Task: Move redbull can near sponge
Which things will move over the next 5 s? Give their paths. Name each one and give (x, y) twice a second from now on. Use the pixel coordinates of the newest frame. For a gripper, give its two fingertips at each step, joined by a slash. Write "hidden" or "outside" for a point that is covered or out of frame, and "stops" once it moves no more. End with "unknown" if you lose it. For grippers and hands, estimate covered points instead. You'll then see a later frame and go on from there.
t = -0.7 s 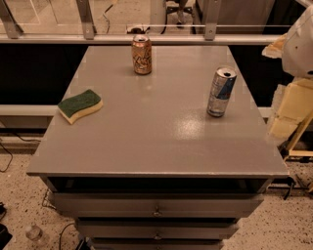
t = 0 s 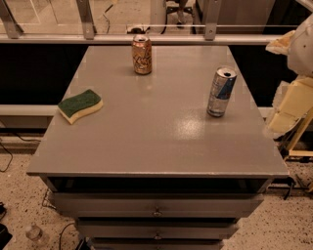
robot gripper: (267, 134)/(267, 48) (261, 118)/(278, 43) (254, 107)/(279, 42) (245, 102)/(274, 45) (235, 103)/(264, 52) (223, 102)/(252, 53) (215, 103)/(244, 57) (208, 104)/(237, 61) (205, 101)/(232, 69) (204, 96)/(227, 77) (205, 91)/(222, 79)

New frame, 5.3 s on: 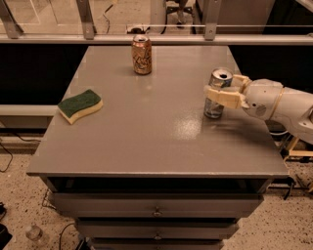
blue and silver Red Bull can: (218, 93) (213, 92) (203, 84) (174, 89) (142, 95) (114, 101) (99, 105) (89, 107) (80, 109) stops
robot gripper: (204, 90)/(221, 79) (200, 89)/(217, 76) (189, 83)/(206, 67) (157, 88)/(175, 70) (125, 95)/(142, 76) (96, 101)/(112, 81) (80, 105)/(96, 85) (70, 108)/(86, 87) (60, 111)/(76, 90) (58, 119)/(81, 84) (55, 128)/(86, 78)

